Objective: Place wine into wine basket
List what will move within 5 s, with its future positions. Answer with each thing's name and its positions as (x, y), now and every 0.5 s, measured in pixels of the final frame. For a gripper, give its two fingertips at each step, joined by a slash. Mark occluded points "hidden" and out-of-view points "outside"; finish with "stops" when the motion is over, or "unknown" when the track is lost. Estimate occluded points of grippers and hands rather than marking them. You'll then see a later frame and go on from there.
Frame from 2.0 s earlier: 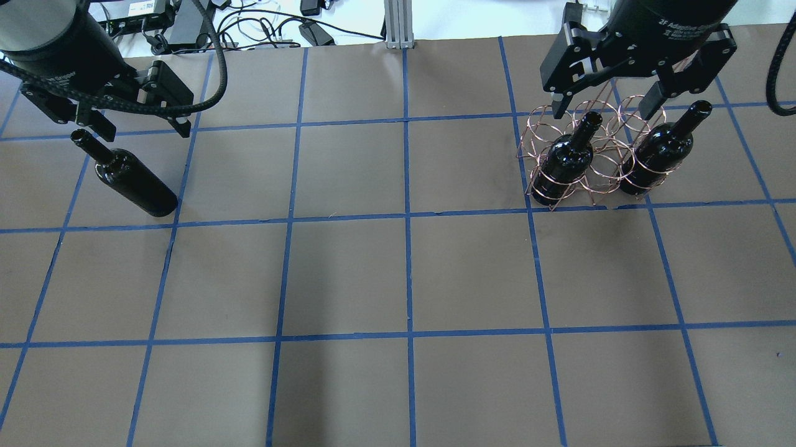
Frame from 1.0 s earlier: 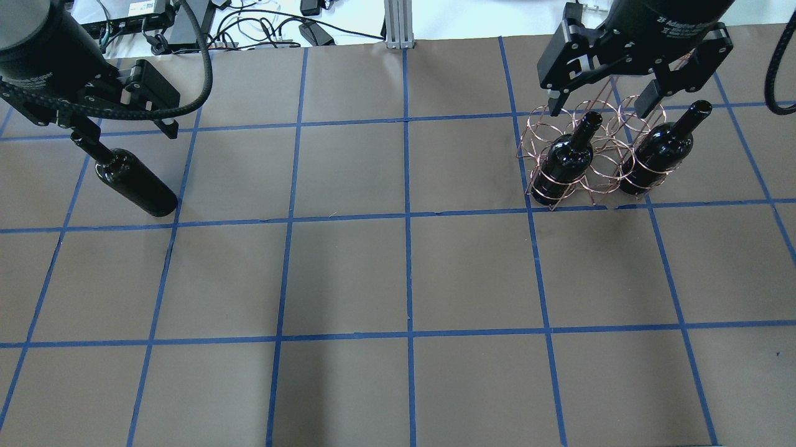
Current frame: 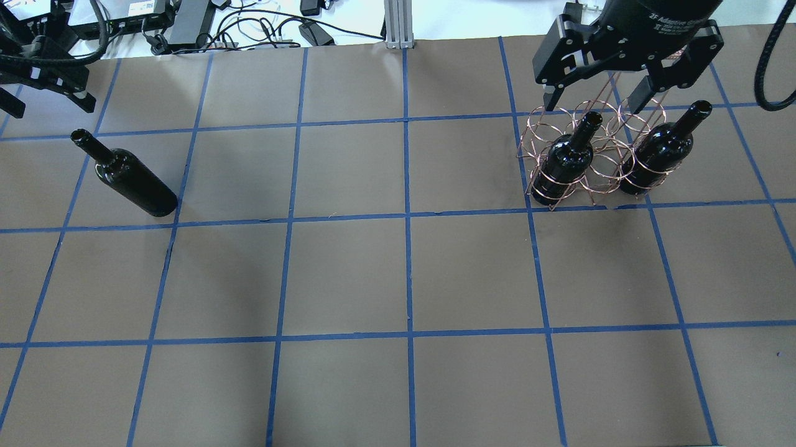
dark wine bottle: (131, 178) (131, 178) (131, 178) (131, 178) (131, 178) (129, 179) (130, 176) (188, 176) (260, 178) (323, 203) (364, 241)
robot's left gripper: (22, 111)/(86, 106) (39, 117)/(93, 111) (76, 137)/(116, 132) (84, 145)/(118, 142) (81, 148)/(114, 144) (86, 155)/(103, 154) (86, 151)/(103, 149) (123, 133)/(141, 131) (215, 135)/(234, 132) (306, 186)/(325, 184) (357, 228)/(377, 227)

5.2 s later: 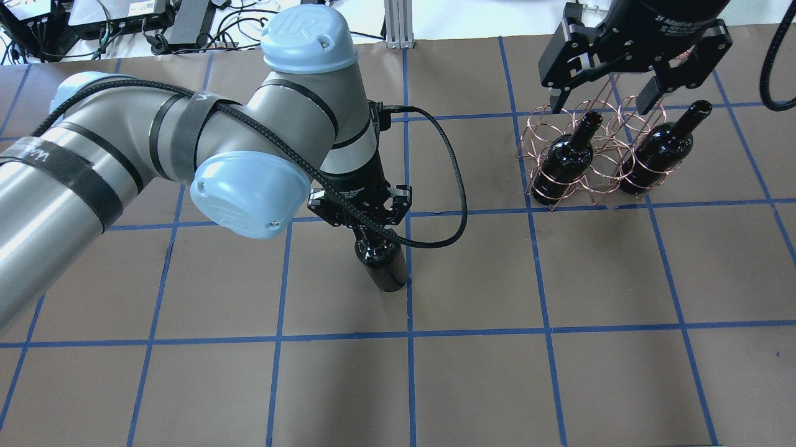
dark wine bottle: (379, 256) (379, 263) (378, 268) (377, 274) (377, 275) stops
robot's left gripper: (361, 235)/(381, 234) (359, 243)/(379, 243) (359, 247)/(379, 247) (358, 253)/(378, 253) (358, 253)/(378, 253) (356, 251)/(378, 252) (323, 221)/(383, 222) (222, 129)/(287, 121) (69, 107)/(134, 100) (15, 120)/(81, 111) (25, 122)/(90, 114)
robot's right gripper: (557, 109)/(636, 110) (556, 109)/(636, 110) (556, 109)/(635, 110) (556, 109)/(635, 111) (556, 110)/(635, 111) (557, 111)/(632, 112) (556, 111)/(634, 112) (551, 107)/(630, 110) (460, 135)/(532, 139) (366, 195)/(429, 199) (356, 237)/(414, 238)

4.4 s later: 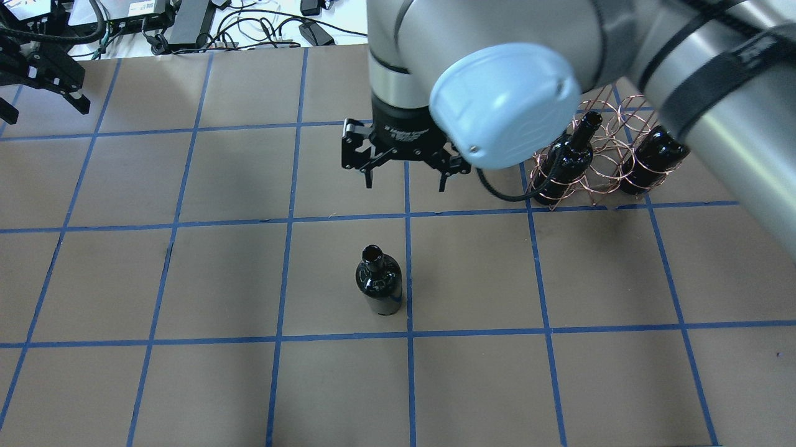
dark wine bottle: (379, 281) (379, 281) (379, 281) (379, 281) (379, 281) (378, 281) (377, 274) (425, 252) (548, 219) (612, 188) (621, 164)
robot's left gripper: (18, 117)/(85, 108) (22, 121)/(87, 113) (28, 124)/(93, 116) (32, 129)/(96, 121) (51, 127)/(116, 121) (79, 124)/(145, 117) (89, 128)/(156, 121) (92, 136)/(159, 130) (90, 135)/(157, 129) (93, 136)/(160, 130) (112, 139)/(179, 133)
robot's right gripper: (380, 180)/(446, 183) (357, 227)/(416, 229) (355, 253)/(406, 252) (360, 258)/(403, 254) (362, 262)/(399, 260) (360, 265)/(389, 264) (365, 264)/(386, 262) (411, 234)/(434, 232) (552, 193)/(577, 190) (651, 139)/(677, 137) (657, 101)/(682, 99)

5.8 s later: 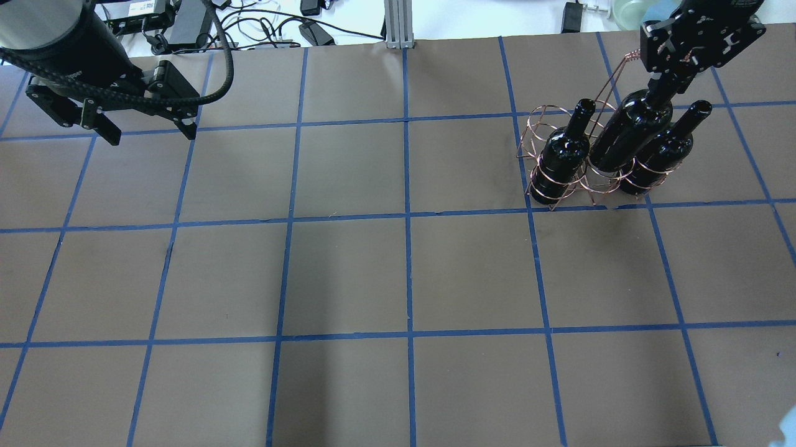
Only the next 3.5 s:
dark wine bottle: (633, 127) (630, 129) (627, 132) (621, 142) (618, 151) stops
robot's left gripper: (123, 140)/(193, 135) (134, 146)/(204, 143) stops
robot's right gripper: (657, 91)/(680, 90) (657, 94)/(679, 93) (644, 100)/(664, 99) (636, 108)/(656, 107) (635, 99)/(671, 98) (651, 78)/(723, 73) (588, 88)/(667, 85) (559, 81)/(633, 78)

